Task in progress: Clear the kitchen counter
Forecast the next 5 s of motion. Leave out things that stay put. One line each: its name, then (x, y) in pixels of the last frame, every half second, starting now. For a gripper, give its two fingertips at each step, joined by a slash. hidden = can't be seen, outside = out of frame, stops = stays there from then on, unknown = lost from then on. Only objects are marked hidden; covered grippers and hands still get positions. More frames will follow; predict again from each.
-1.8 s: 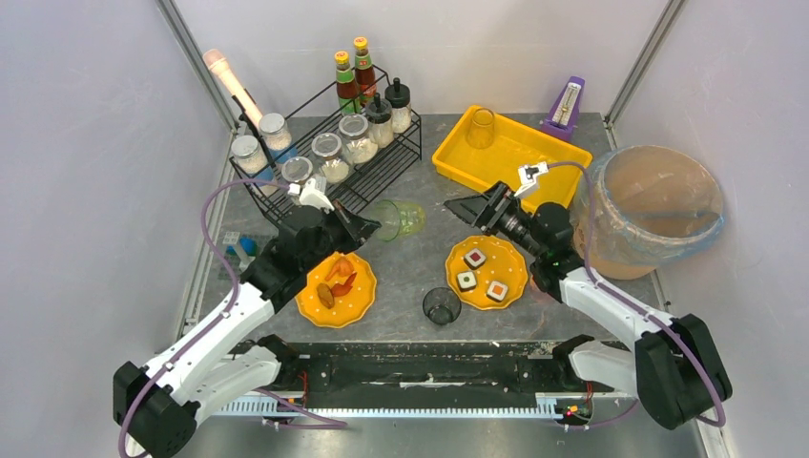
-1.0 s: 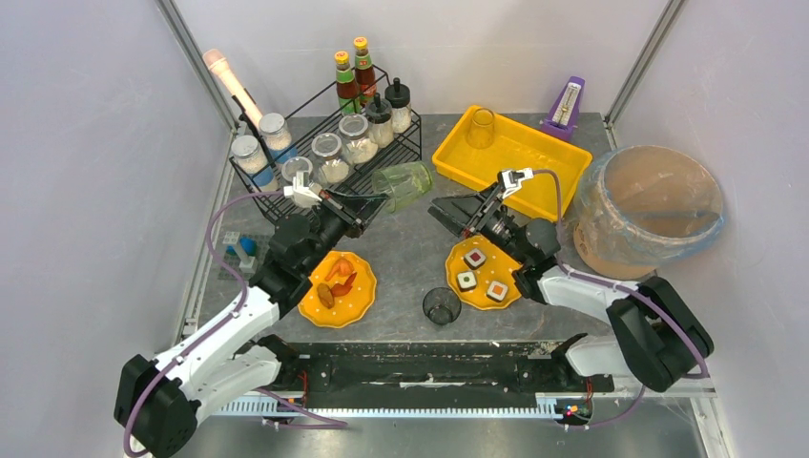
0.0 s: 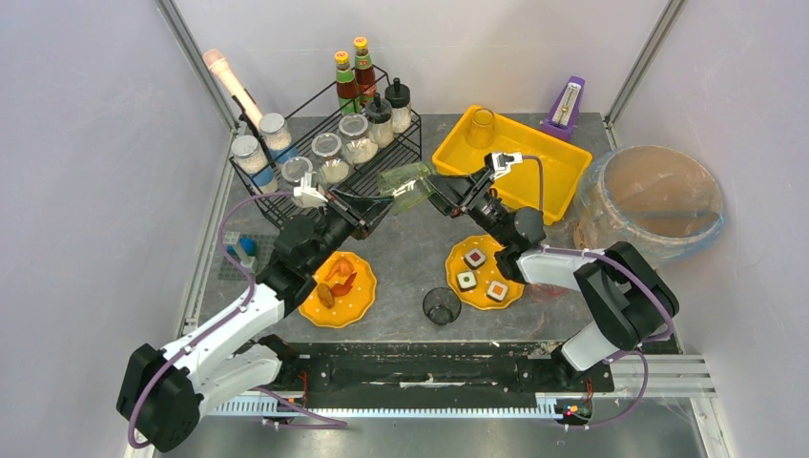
green glass: (406, 186) (432, 157) (465, 143) (468, 149) stops
smoky grey glass: (441, 305) (441, 305) (441, 305) (441, 305) (441, 305) (438, 301) (434, 297) (430, 293) (410, 241) (413, 215) (417, 194)
robot's left gripper: (394, 199)/(394, 197) (363, 221)/(386, 211) (346, 235)/(377, 234) (352, 241)/(382, 243) (364, 245)/(393, 248) (398, 263)/(423, 273) (421, 291)/(435, 300) (418, 285)/(418, 286) (391, 238)/(391, 238) (397, 210)/(397, 210) (406, 200)/(406, 200)
robot's right gripper: (423, 179)/(418, 183) (440, 156)/(446, 161) (468, 121)/(489, 122) (466, 143)/(486, 142) (460, 136)/(492, 135) (492, 139)/(530, 140) (507, 179)/(545, 180) (501, 187)/(537, 189) (480, 187)/(509, 189) (459, 204)/(464, 207) (443, 194)/(435, 195)

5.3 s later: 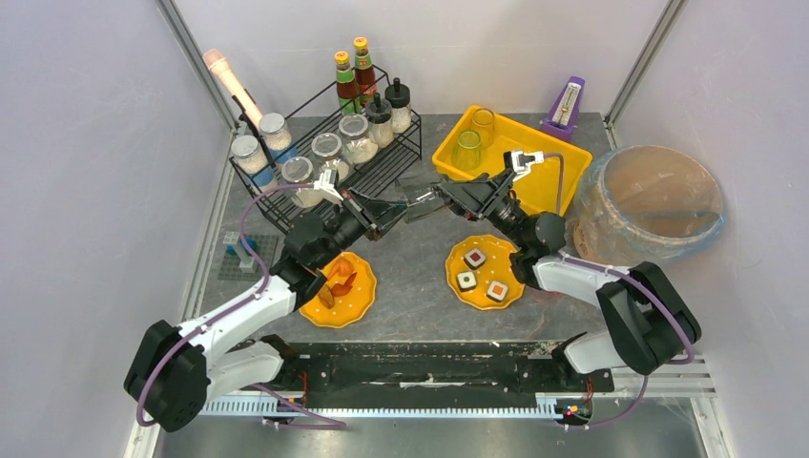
smoky grey glass: (421, 196) (429, 169) (438, 143) (468, 117) (480, 115) stops
pink glass: (549, 280) (549, 280) (549, 280) (549, 280) (549, 280) (549, 280) (549, 280) (549, 280) (549, 280) (547, 278) (531, 258)
robot's left gripper: (411, 203)/(411, 203) (407, 215)/(412, 208) (368, 224)/(394, 220) (358, 235)/(388, 237) (361, 233)/(391, 236) (363, 232)/(393, 234) (386, 233)/(414, 239) (435, 241)/(462, 253) (449, 243)/(475, 252) (449, 243)/(476, 252) (464, 231)/(490, 239)
robot's right gripper: (441, 183)/(431, 185) (437, 184)/(433, 186) (447, 127)/(462, 129) (467, 95)/(491, 94) (477, 97)/(499, 96) (475, 95)/(508, 94) (507, 87)/(548, 88) (528, 173)/(568, 177) (558, 256)/(578, 261) (564, 285)/(565, 285) (556, 256)/(557, 256)

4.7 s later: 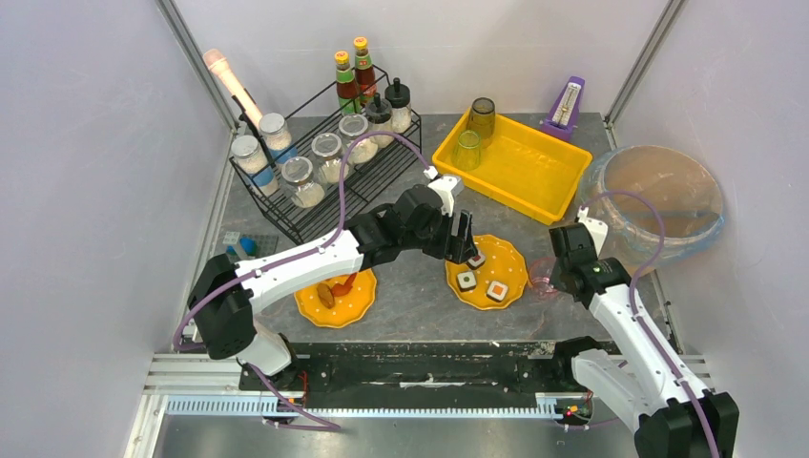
pink glass: (546, 277) (522, 248) (479, 248) (461, 250) (424, 226) (414, 207) (421, 192) (429, 193) (431, 187) (446, 146) (464, 131)
robot's left gripper: (450, 242)/(476, 252) (470, 228)/(494, 235) (460, 232)/(475, 237) (446, 235)/(446, 235) (397, 222)/(397, 222) (396, 210)/(396, 210) (406, 197)/(406, 197) (418, 201)/(418, 201) (412, 213)/(415, 204) (364, 225)/(390, 216) (344, 240)/(379, 238)
robot's right gripper: (564, 281)/(565, 282) (540, 249)/(541, 249) (499, 244)/(499, 244) (471, 239)/(479, 238) (442, 214)/(475, 214) (441, 207)/(456, 214) (439, 198)/(439, 207) (444, 190)/(436, 196) (443, 185)/(441, 189) (445, 141)/(462, 142) (467, 129)/(491, 126)

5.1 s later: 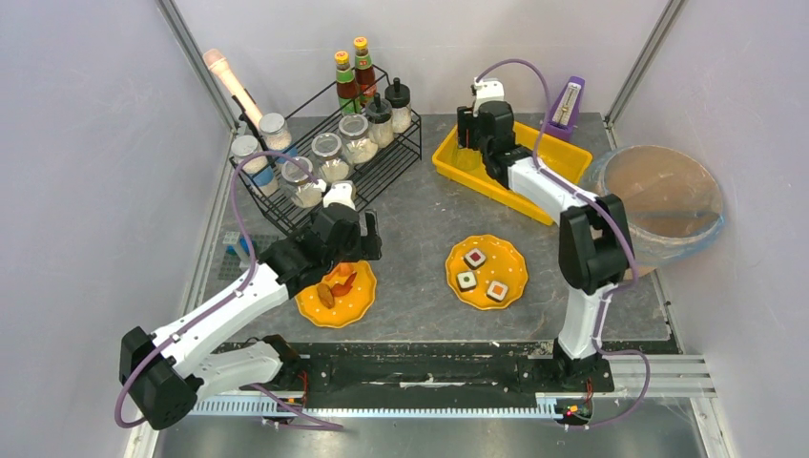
orange dotted plate: (487, 271) (487, 271) (487, 271) (487, 271) (487, 271) (487, 271) (476, 275) (456, 280) (452, 271) stops
sushi piece with red centre: (474, 258) (474, 258) (474, 258) (474, 258) (474, 258) (475, 258) (464, 262) (443, 269) (437, 260) stops
sushi piece with green centre: (466, 281) (466, 281) (466, 281) (466, 281) (466, 281) (467, 281) (456, 286) (437, 293) stops
sushi piece with orange centre: (497, 291) (497, 291) (497, 291) (497, 291) (497, 291) (497, 291) (487, 294) (469, 299) stops
robot's left gripper: (344, 242)/(379, 241) (347, 244)/(382, 245) (366, 251)/(397, 252) (396, 261)/(423, 258) (433, 271)/(447, 268) (447, 269)/(453, 268) (450, 270)/(450, 270) (421, 281)/(421, 281) (415, 274)/(415, 274) stops
robot's right gripper: (465, 129)/(489, 126) (456, 135)/(486, 130) (481, 113)/(521, 111) (517, 186)/(558, 187) (515, 242)/(552, 243) (502, 266)/(535, 267) (493, 278)/(523, 282) (484, 276)/(509, 282) (476, 283)/(494, 290) (474, 273)/(482, 278) (474, 272)/(479, 277)

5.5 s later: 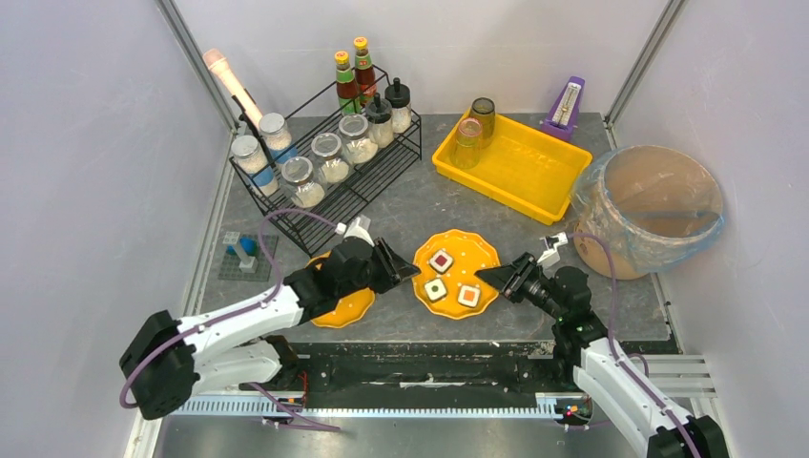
orange dotted plate: (456, 273) (461, 239) (506, 182) (590, 168) (623, 151) (613, 137) (702, 149) (702, 179) (673, 186) (670, 183) (661, 117)
sushi piece with red centre: (441, 262) (445, 225) (493, 163) (588, 149) (628, 133) (614, 120) (709, 134) (699, 166) (638, 177) hidden hidden
sushi piece with green centre: (435, 290) (436, 255) (471, 188) (554, 161) (589, 138) (581, 124) (672, 129) (665, 167) (624, 191) hidden hidden
sushi piece with orange centre: (469, 296) (473, 262) (504, 208) (569, 190) (593, 169) (590, 149) (675, 158) (670, 187) (632, 201) hidden hidden
robot's left gripper: (410, 273)/(419, 267) (341, 223)/(373, 220) (306, 228)/(345, 231) stops
robot's right gripper: (476, 273)/(478, 275) (485, 237)/(487, 241) (528, 189)/(530, 195) (612, 184)/(614, 192) (636, 172)/(635, 181) (624, 152)/(622, 161) (722, 172)/(716, 180) (718, 197)/(717, 207) (688, 188)/(695, 195) (707, 182)/(717, 188) (691, 117)/(700, 123)

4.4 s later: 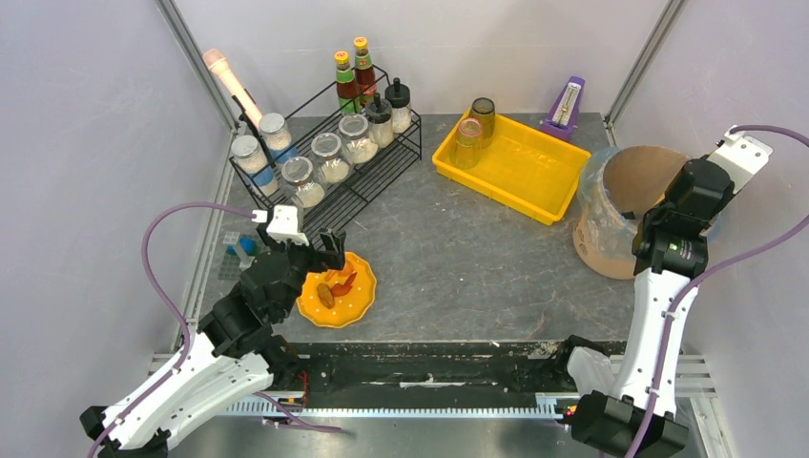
orange dotted plate: (671, 196) (666, 128) (584, 109) (533, 135) (521, 148) (510, 155) (512, 166) stops
robot's left gripper: (304, 227)/(343, 230) (302, 227)/(341, 230) (295, 225)/(335, 227) (301, 230)/(340, 230) (305, 231)/(344, 229) (308, 234)/(347, 232) (309, 240)/(347, 237) (313, 263)/(350, 257) (306, 289)/(337, 275) (295, 309)/(317, 290) (304, 316)/(316, 305)
robot's right gripper: (705, 185)/(715, 192) (701, 124)/(711, 131) (606, 105)/(613, 111) (556, 134)/(563, 139) (547, 147)/(553, 151) (536, 136)/(550, 148) (533, 136)/(558, 154) (500, 134)/(536, 147) (457, 211)/(491, 210) (458, 265)/(486, 260) (458, 271)/(484, 265)

